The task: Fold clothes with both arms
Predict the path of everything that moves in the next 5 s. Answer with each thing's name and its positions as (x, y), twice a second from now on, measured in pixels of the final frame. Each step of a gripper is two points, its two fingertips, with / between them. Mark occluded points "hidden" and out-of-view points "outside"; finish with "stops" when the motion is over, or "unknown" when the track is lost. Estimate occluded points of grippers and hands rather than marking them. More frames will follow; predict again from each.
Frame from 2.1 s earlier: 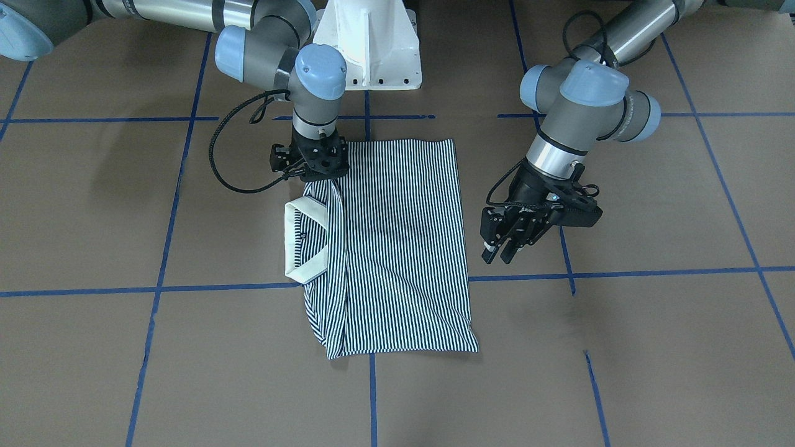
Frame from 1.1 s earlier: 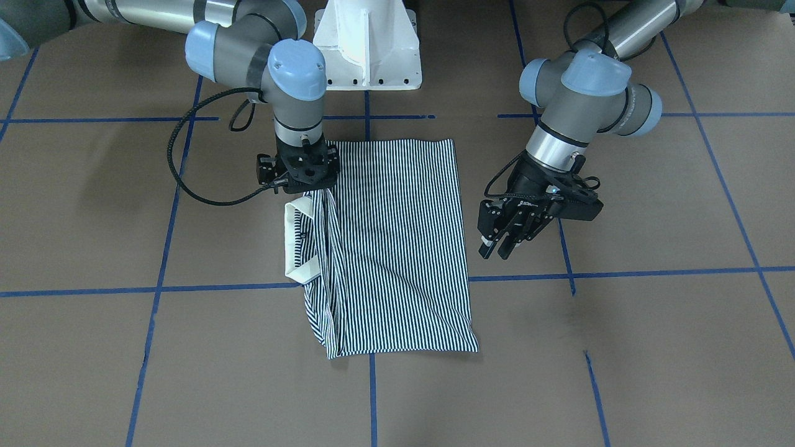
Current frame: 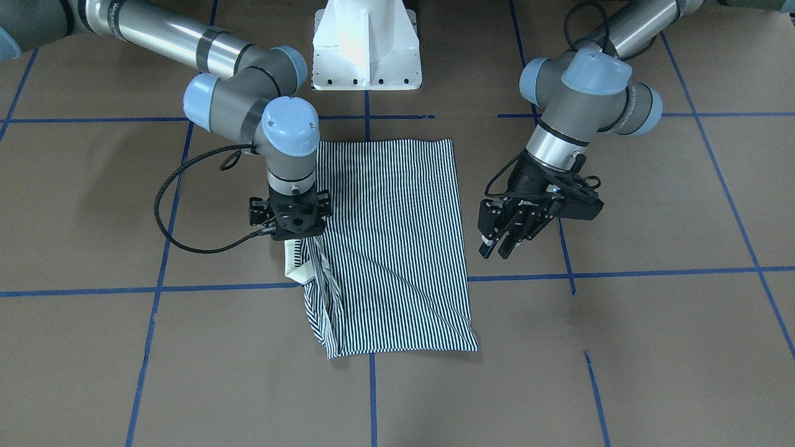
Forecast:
robot's left gripper: (501, 258)/(483, 257) (501, 257)/(483, 257) (501, 257)/(483, 256) (501, 257)/(483, 256) (501, 257)/(483, 256) (501, 257)/(483, 256) (500, 256)/(482, 255) (502, 254)/(484, 254) (478, 195)/(461, 196) (454, 157)/(437, 161) (457, 148)/(440, 154)
robot's right gripper: (313, 224)/(269, 230) (291, 219)/(244, 226) (326, 185)/(285, 179) (344, 163)/(315, 149) (339, 165)/(315, 151) (336, 167)/(315, 154) (330, 163)/(320, 157) stops

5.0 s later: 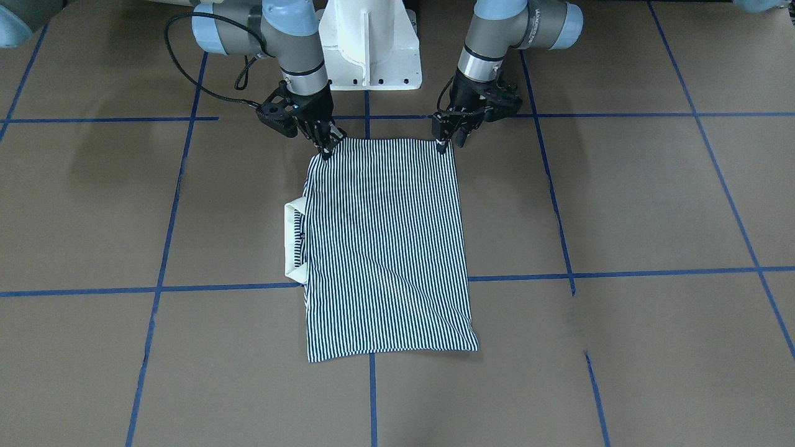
striped shirt with white collar: (384, 251) (384, 251) (384, 251) (383, 248) (380, 236) (378, 224) (377, 224) (379, 235) (380, 246) (380, 254) (380, 257)
robot's left gripper: (457, 148)/(440, 154) (455, 145)/(439, 150) (454, 145)/(441, 149) (455, 145)/(442, 150) (450, 147)/(445, 149) (437, 130)/(437, 130) (425, 81)/(425, 81) (441, 133)/(440, 133) (452, 181)/(452, 181) (474, 280)/(472, 281) (487, 290)/(469, 294)
robot's right gripper: (328, 158)/(327, 157) (328, 157)/(327, 157) (328, 157)/(327, 156) (328, 157)/(327, 156) (328, 157)/(327, 156) (326, 149)/(324, 148) (308, 121)/(306, 120) (317, 185)/(316, 184) (331, 234)/(330, 233) (336, 294)/(334, 291) (337, 331)/(310, 306)

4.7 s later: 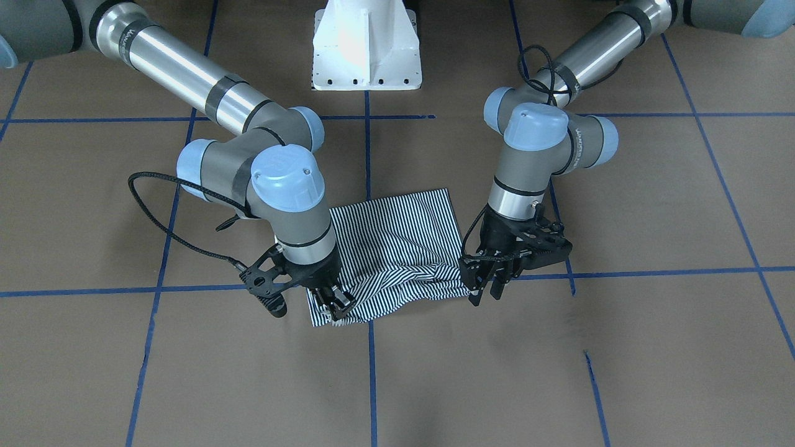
robot's left gripper: (490, 299)/(476, 302) (466, 277)/(456, 280) (411, 252)/(411, 252) (402, 269)/(402, 269) (433, 312)/(433, 312) (471, 335)/(471, 335) (577, 323)/(577, 323) (756, 312)/(756, 312) outside outside outside
robot's right gripper: (339, 316)/(326, 304) (336, 329)/(301, 299) (323, 319)/(288, 292) (322, 317)/(286, 291) (319, 314)/(284, 288) (299, 317)/(263, 292) (189, 331)/(145, 315) (14, 323)/outside outside outside outside

